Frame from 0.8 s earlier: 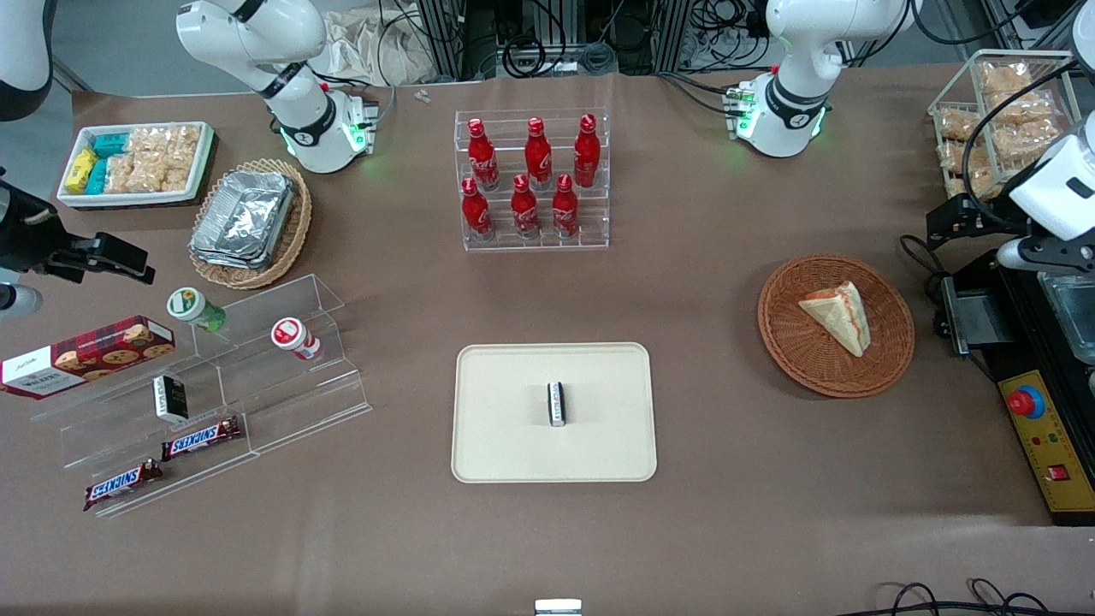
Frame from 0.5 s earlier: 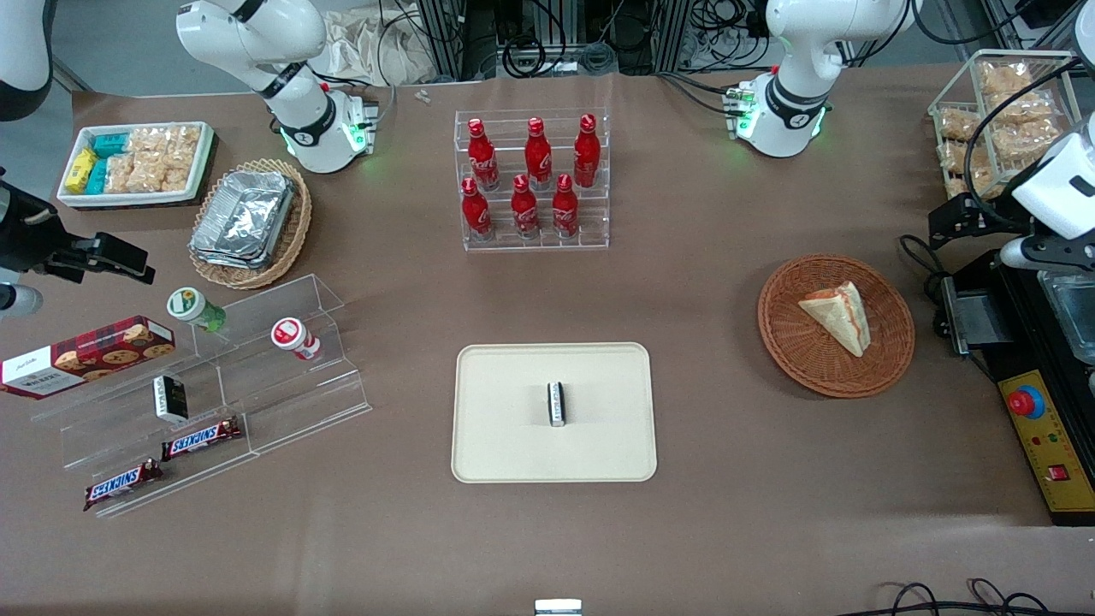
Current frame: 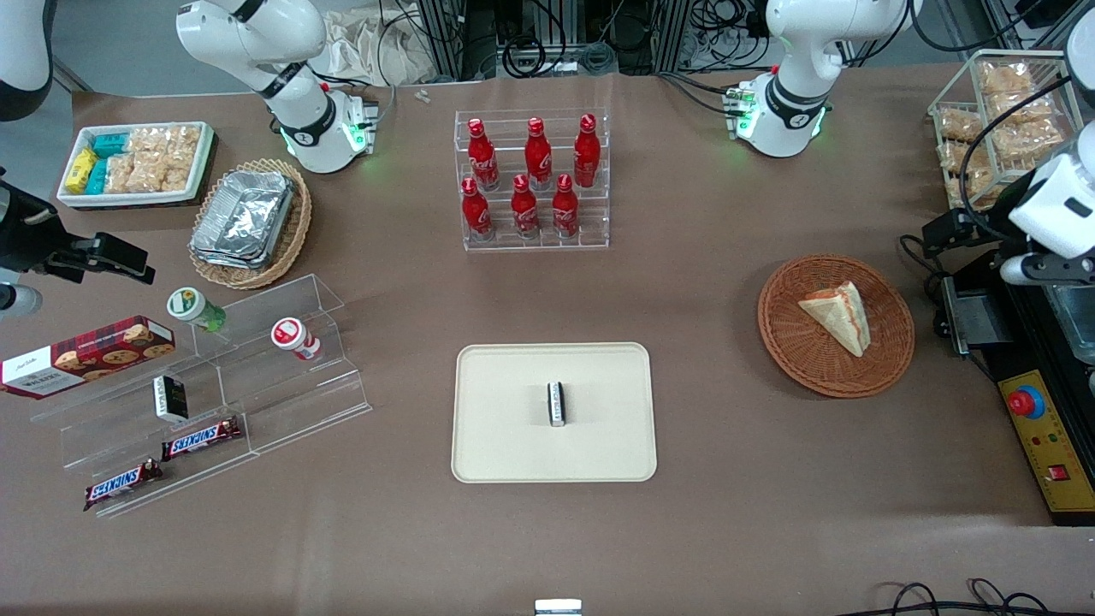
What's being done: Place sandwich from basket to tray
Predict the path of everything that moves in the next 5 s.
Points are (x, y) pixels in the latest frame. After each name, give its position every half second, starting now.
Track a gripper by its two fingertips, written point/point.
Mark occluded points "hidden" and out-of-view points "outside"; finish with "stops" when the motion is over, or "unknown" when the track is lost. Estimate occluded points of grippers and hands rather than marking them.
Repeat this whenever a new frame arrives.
triangular sandwich: (838, 317) (838, 317) (838, 317) (838, 317) (838, 317) (838, 317) (838, 317) (845, 318) (908, 299) (862, 308) (781, 331)
gripper: (925, 254)/(994, 253) (888, 289)/(940, 268) (865, 296)/(904, 265) (847, 308)/(879, 275) (835, 307)/(866, 276) (835, 306)/(864, 274) (834, 307)/(857, 280) (845, 305)/(853, 294) (903, 284)/(912, 277) (915, 261)/(927, 256) (777, 305)/(789, 302)

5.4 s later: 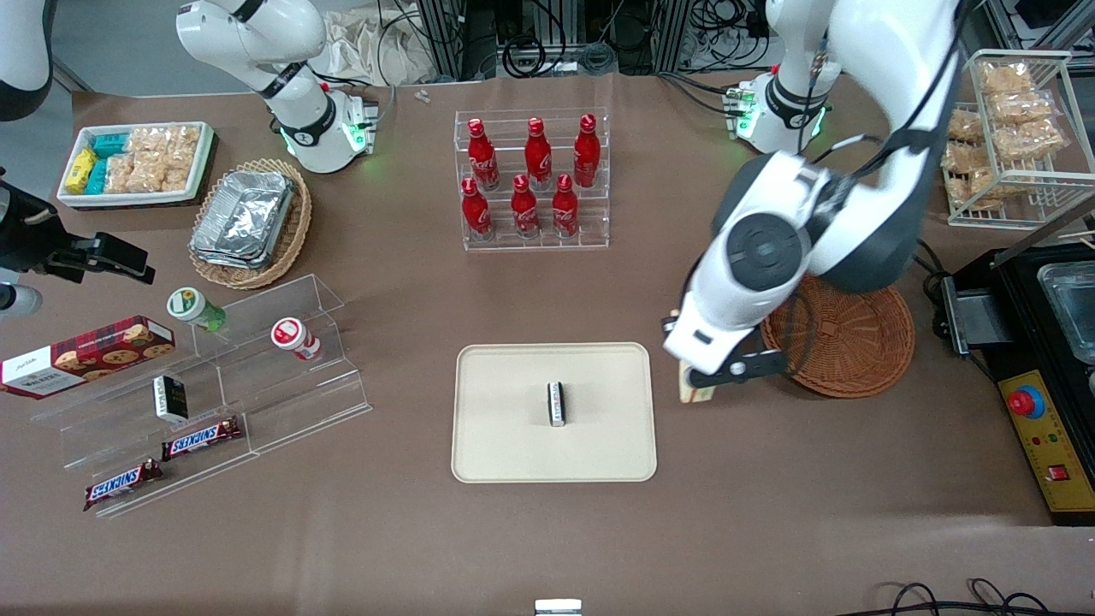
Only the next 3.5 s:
triangular sandwich: (695, 361) (641, 400) (633, 404) stops
gripper: (693, 337)/(704, 335) (640, 381)/(650, 380) (631, 385)/(640, 384) (619, 391)/(651, 384) (615, 396)/(663, 386) (719, 380)/(774, 358) (868, 336)/(935, 324) (929, 314)/(999, 310)

